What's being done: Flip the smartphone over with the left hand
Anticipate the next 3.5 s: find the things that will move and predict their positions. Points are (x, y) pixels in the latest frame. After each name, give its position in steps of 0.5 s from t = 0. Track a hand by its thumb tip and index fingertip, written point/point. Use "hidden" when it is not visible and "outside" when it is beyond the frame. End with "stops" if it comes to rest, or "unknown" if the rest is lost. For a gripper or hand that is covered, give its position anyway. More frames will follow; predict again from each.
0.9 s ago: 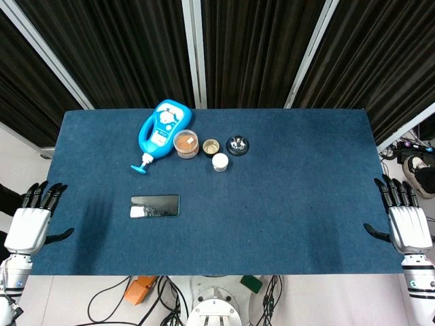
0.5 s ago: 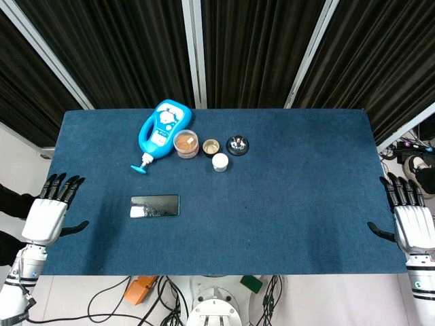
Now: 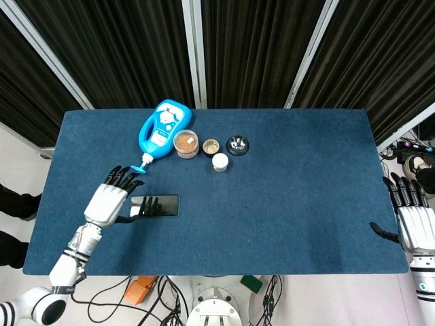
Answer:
smartphone: (155, 206) (155, 206) (155, 205) (156, 206) (158, 211) (159, 210) (161, 203) (162, 200)
left robot hand: (139, 216)/(143, 183) (157, 219)/(163, 190) (155, 217)/(160, 191) (154, 216)/(160, 193) (154, 220)/(163, 197) (156, 216)/(165, 195) (149, 201)/(155, 181) (135, 186)/(138, 165)
right robot hand: (370, 223)/(383, 177) (372, 224)/(384, 179) (371, 224)/(384, 179) (371, 225)/(384, 179) (372, 226)/(386, 181) (374, 228)/(388, 182) (376, 228)/(392, 182) (379, 228)/(396, 182)

